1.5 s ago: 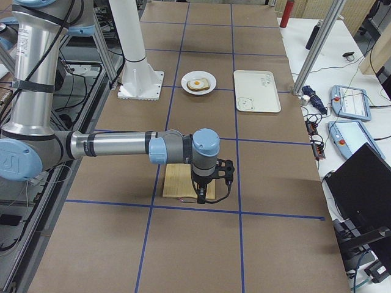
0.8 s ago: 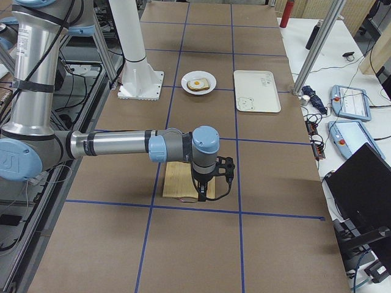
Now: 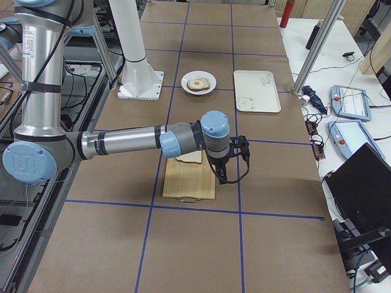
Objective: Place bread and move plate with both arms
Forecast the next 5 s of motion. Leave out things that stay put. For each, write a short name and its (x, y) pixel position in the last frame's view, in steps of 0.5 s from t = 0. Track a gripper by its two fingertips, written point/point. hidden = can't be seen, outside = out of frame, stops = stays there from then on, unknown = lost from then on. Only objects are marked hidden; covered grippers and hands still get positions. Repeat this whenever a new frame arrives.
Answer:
robot's right gripper: (219, 162)/(223, 181) (218, 145)/(218, 163) (207, 143)/(205, 159) (199, 154)/(198, 166) (197, 157)/(196, 166) (195, 158)/(195, 165) (195, 159)/(195, 161) (194, 155)/(194, 156) (194, 150)/(194, 150) (200, 140)/(200, 141) (216, 115)/(217, 116)

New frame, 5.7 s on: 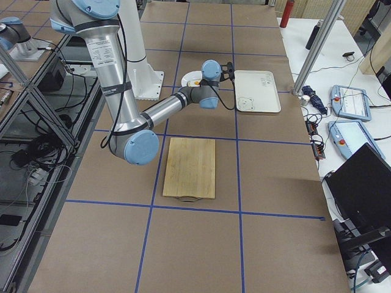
robot's left gripper: outside outside outside outside outside outside outside (232, 4)/(228, 8) (221, 27)/(218, 27) (209, 51)/(207, 50) (198, 67)/(196, 66)
robot's right gripper: (215, 81)/(215, 82) (204, 68)/(204, 69) (202, 77)/(202, 77) (202, 83)/(203, 83) (205, 84)/(205, 84) (221, 80)/(222, 90) (242, 103)/(244, 117) (237, 155)/(243, 171) (206, 198)/(212, 218) (202, 199)/(207, 220) (204, 198)/(208, 219)

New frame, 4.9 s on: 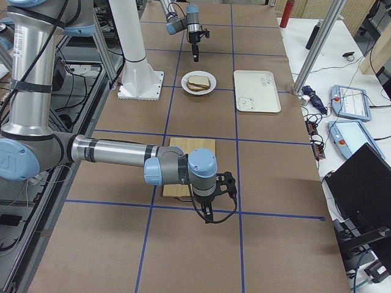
robot's left gripper: (199, 63)/(197, 63) (197, 72)/(197, 72) (197, 72)/(197, 72) (196, 71)/(196, 71) (196, 73)/(197, 71) (198, 73)/(199, 72) (198, 74)/(199, 72) (199, 75)/(200, 74) (199, 77)/(200, 75) (198, 77)/(199, 76) (197, 79)/(198, 78)

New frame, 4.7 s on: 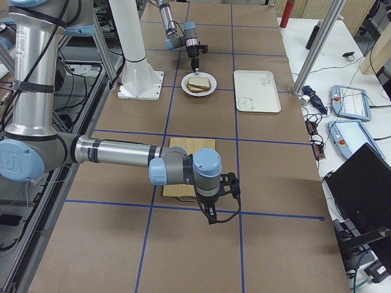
plain bread slice: (199, 82) (199, 83) (201, 83) (202, 81) (211, 80) (229, 79) (248, 77) (260, 78) (260, 82) (259, 83) (257, 84)
white round plate: (199, 84) (199, 85) (201, 84) (202, 83) (210, 82) (228, 81) (246, 80) (258, 80) (258, 84) stops
toast with fried egg: (199, 86) (199, 88) (200, 87) (202, 86) (210, 85) (228, 84) (247, 82) (259, 82) (259, 86) stops
robot's left gripper: (198, 78)/(198, 77) (197, 80)/(197, 79) (197, 79)/(197, 79) (197, 77)/(197, 77) (204, 73)/(204, 73) (223, 66)/(223, 65) (243, 68)/(243, 68) (249, 75)/(249, 74) (248, 78)/(249, 78) (242, 74)/(247, 71) (234, 58)/(238, 58)
robot's right gripper: (206, 199)/(211, 221) (207, 199)/(212, 221) (207, 199)/(212, 221) (207, 199)/(212, 220) (207, 199)/(212, 220) (207, 200)/(212, 221) (209, 201)/(214, 222) (210, 200)/(216, 222) (212, 200)/(217, 221) stops

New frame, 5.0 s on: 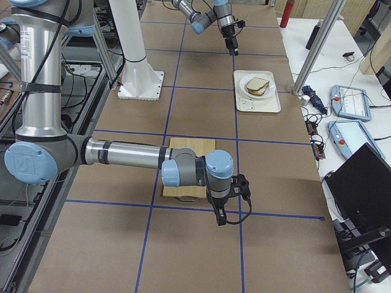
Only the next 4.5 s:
robot's left gripper: (234, 57)/(238, 57) (231, 43)/(228, 47) (235, 20)/(230, 27) outside/(225, 5) outside outside stops
robot's right gripper: (214, 201)/(220, 222) (214, 200)/(220, 221) (215, 199)/(221, 221) (217, 199)/(222, 220) (218, 198)/(224, 219) (219, 196)/(225, 217) stops

